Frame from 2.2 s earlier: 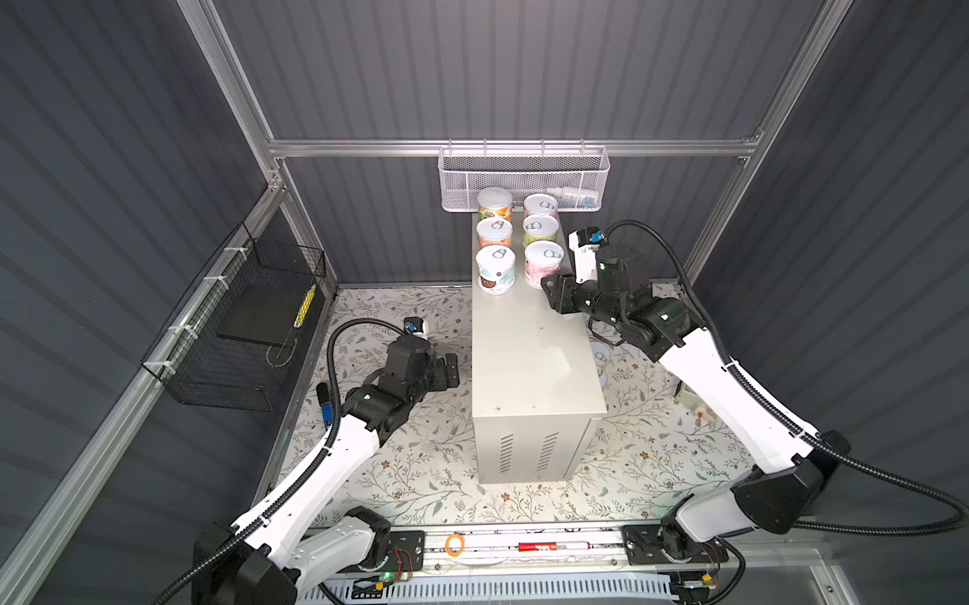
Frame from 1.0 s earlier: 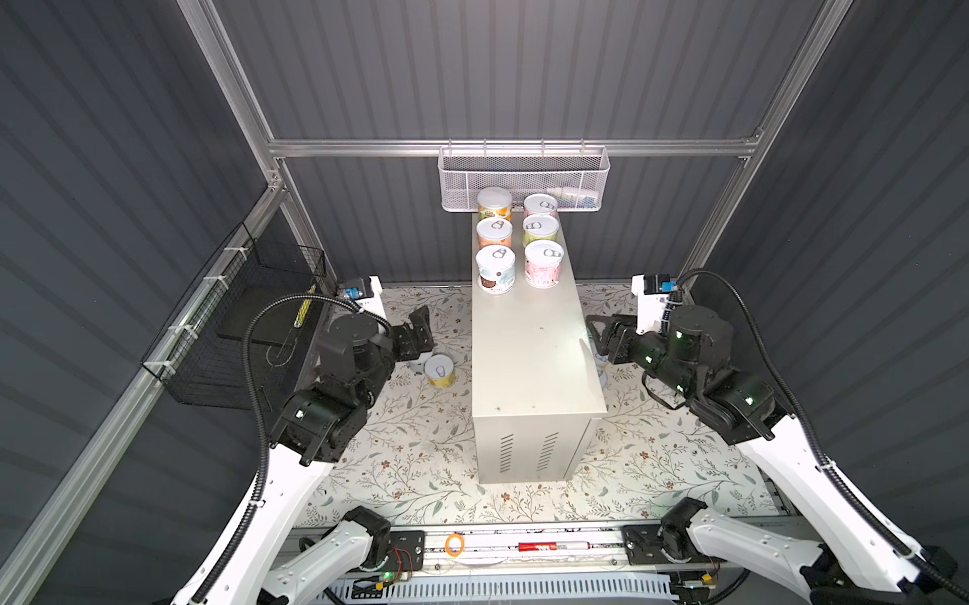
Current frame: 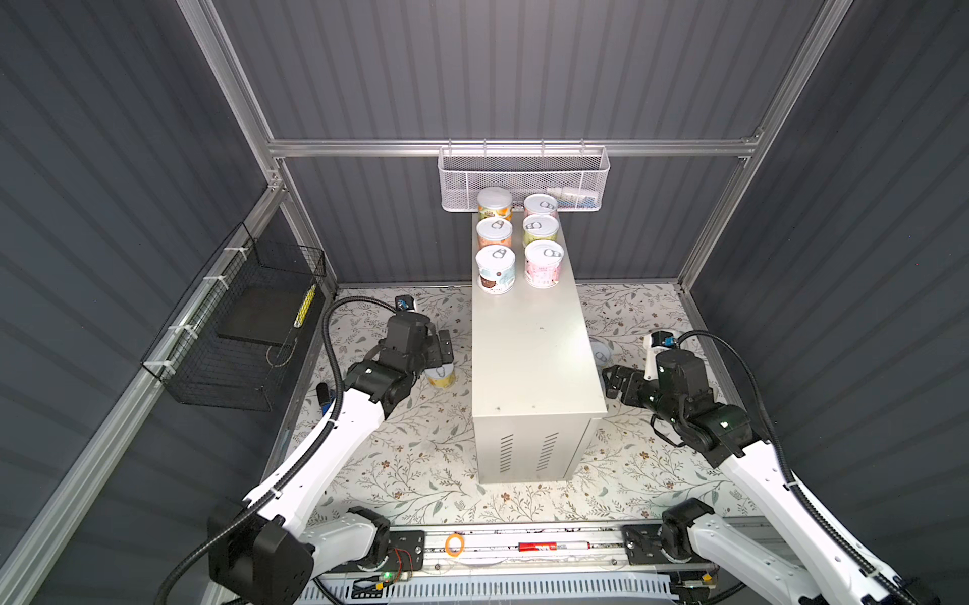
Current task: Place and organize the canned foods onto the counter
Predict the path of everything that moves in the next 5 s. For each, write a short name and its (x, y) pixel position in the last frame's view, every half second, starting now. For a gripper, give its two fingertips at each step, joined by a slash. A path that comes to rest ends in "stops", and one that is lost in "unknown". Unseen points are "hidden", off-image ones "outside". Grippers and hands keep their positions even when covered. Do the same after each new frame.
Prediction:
yellow can: (439, 371) (439, 371) hidden hidden hidden hidden hidden (431, 296) (468, 302) hidden hidden
robot's left gripper: (403, 342)/(444, 337) (412, 362)/(449, 354) (419, 371)/(453, 361) (422, 378)/(452, 367) (423, 377)/(448, 369) (412, 381)/(440, 374) (391, 326)/(426, 323) (428, 294)/(465, 299) (469, 306)/(506, 318) (474, 306)/(510, 319) (487, 296)/(522, 308)
robot's right gripper: (603, 370)/(638, 376) (597, 369)/(633, 376) (595, 369)/(629, 376) (590, 367)/(623, 375) (586, 370)/(619, 377) (585, 370)/(617, 377) (590, 368)/(622, 375) stops

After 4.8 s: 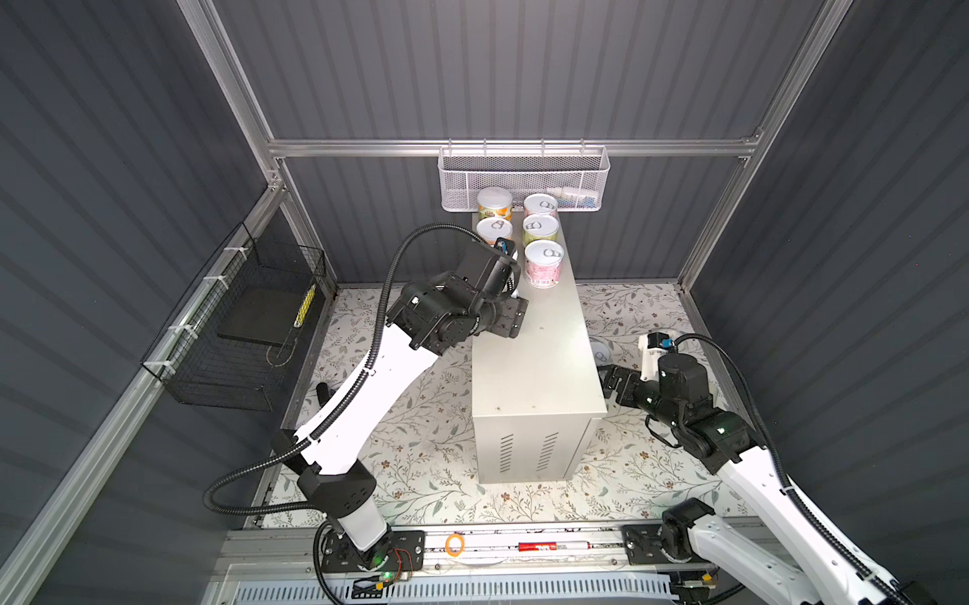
robot's left gripper: (485, 298)/(519, 311) (485, 293)/(520, 305) (483, 294)/(523, 309) (481, 290)/(526, 307) (456, 265)/(507, 282) (392, 325)/(445, 329) (394, 348)/(443, 347) (386, 363)/(423, 351) stops
robot's right gripper: (594, 368)/(626, 374) (592, 369)/(625, 375) (590, 367)/(622, 374) (590, 366)/(622, 372) (597, 363)/(630, 369) (595, 364)/(630, 371) (588, 370)/(621, 377) (578, 370)/(611, 378) (572, 374)/(604, 382) stops

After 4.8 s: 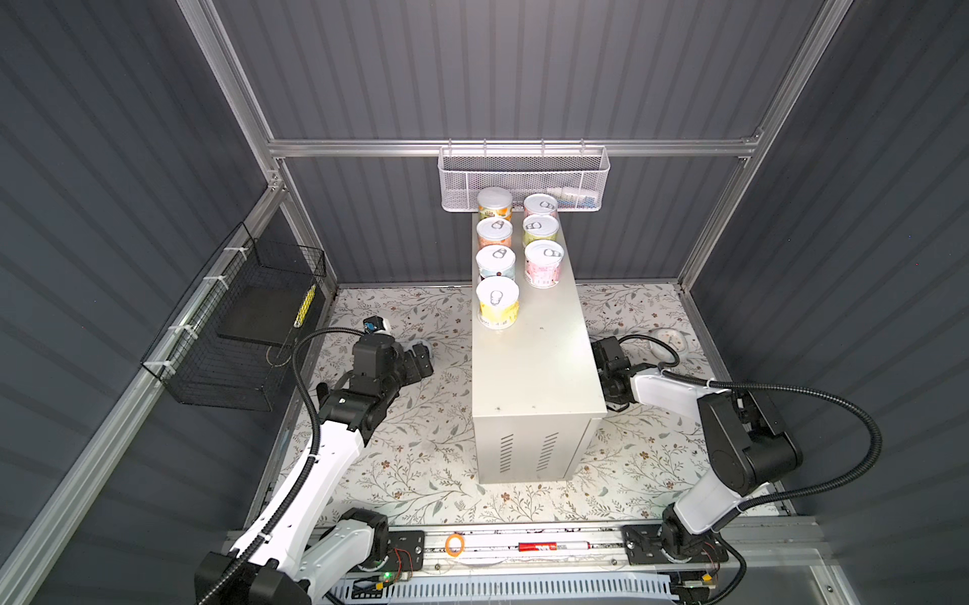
light teal can: hidden hidden hidden hidden (641, 318) (589, 301) (560, 293) (554, 293) stops
robot's right gripper: (573, 378)/(602, 386) (578, 378)/(603, 384) (585, 379)/(611, 385) (625, 357)/(658, 363) (614, 316)/(652, 315) (556, 300)/(590, 294) (535, 301)/(568, 294) (531, 299)/(564, 292) (529, 298)/(563, 289) (528, 291)/(565, 283) (530, 279)/(570, 270)

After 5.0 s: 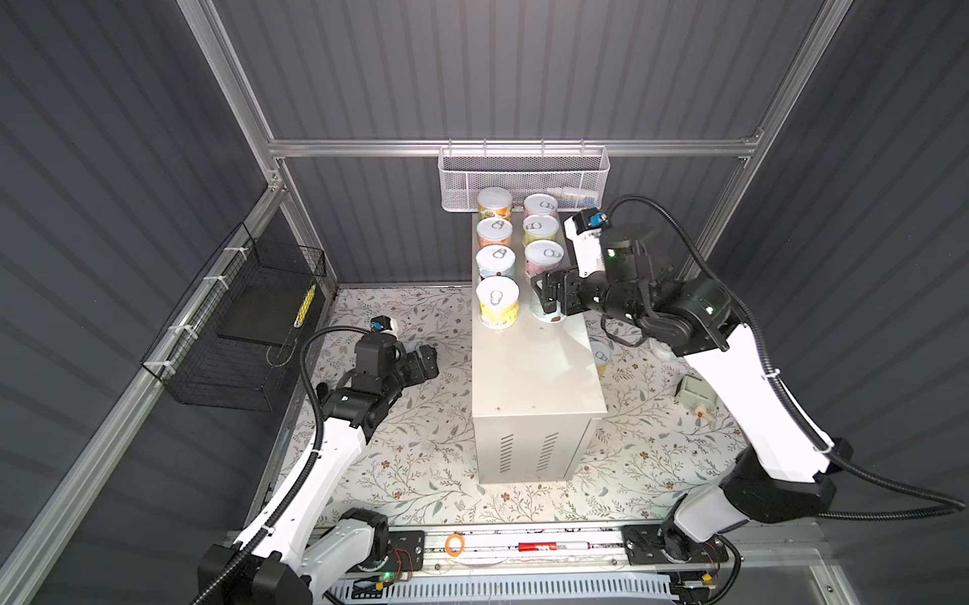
pale blue can: (418, 355) hidden hidden hidden hidden hidden hidden hidden hidden (404, 351) (386, 322)
robot's left gripper: (397, 361)/(434, 352) (396, 360)/(433, 350) (394, 353)/(431, 343) (393, 355)/(430, 345) (394, 364)/(431, 353) (398, 355)/(432, 344) (402, 353)/(433, 343) (405, 358)/(429, 349) (401, 370)/(426, 361) (393, 359)/(422, 350) (376, 321)/(410, 315)
robot's right gripper: (532, 279)/(572, 270) (558, 306)/(584, 299) (550, 307)/(561, 305) (546, 313)/(571, 308) (595, 337)/(633, 336) (599, 349)/(636, 352) (599, 352)/(634, 355) (594, 355)/(629, 358) (592, 366)/(627, 370) (599, 367)/(634, 374) (602, 367)/(635, 374)

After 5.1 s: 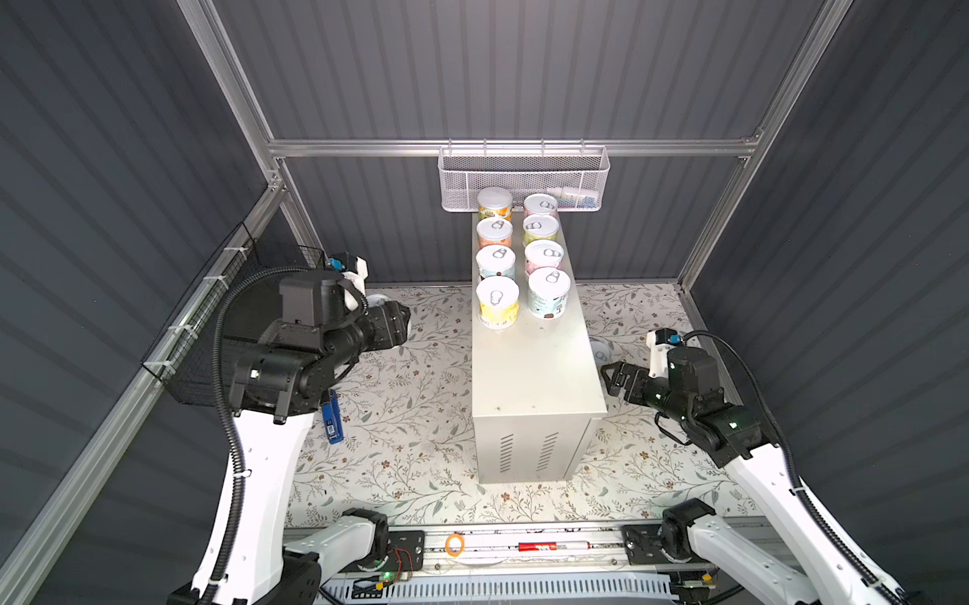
pale blue can: (381, 315) (389, 313) (415, 315) (466, 325) (490, 339) stops
robot's left gripper: (372, 317)/(408, 312) (376, 309)/(412, 307) (401, 307)/(433, 305) (455, 316)/(489, 323) (479, 332)/(514, 345) (488, 329)/(523, 344) (486, 322)/(532, 343) (485, 312)/(533, 335) (435, 306)/(486, 325) (409, 325)/(462, 336) (374, 343)/(416, 332)
robot's right gripper: (602, 367)/(635, 374) (601, 367)/(634, 374) (601, 366)/(633, 374) (599, 366)/(631, 373) (599, 365)/(631, 373) (599, 366)/(630, 374) (598, 366)/(630, 374) (598, 366)/(630, 374) (598, 366)/(629, 374) (597, 363)/(629, 373) (587, 343)/(619, 352)

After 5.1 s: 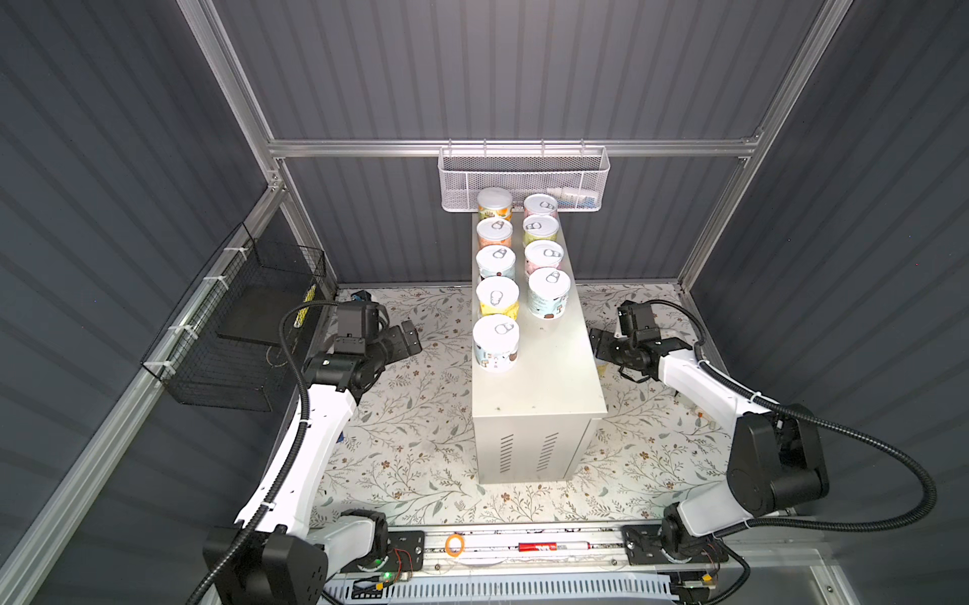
yellow-orange can: (598, 357) (598, 357) hidden hidden (603, 363) hidden (649, 335) (630, 325) (598, 329) (565, 333) (559, 331)
robot's left gripper: (376, 346)/(415, 332) (385, 349)/(419, 334) (389, 350)/(422, 336) (390, 352)/(423, 337) (393, 355)/(425, 340) (394, 356)/(426, 341) (396, 354)/(427, 340) (409, 355)/(442, 343) stops
robot's right gripper: (586, 340)/(619, 349) (580, 344)/(612, 353) (580, 349)/(608, 357) (582, 348)/(607, 355) (593, 356)/(618, 363) (613, 349)/(644, 353) (645, 327)/(683, 327) (595, 328)/(631, 316) (552, 337)/(585, 321) (544, 339)/(576, 322) (530, 339)/(570, 316)

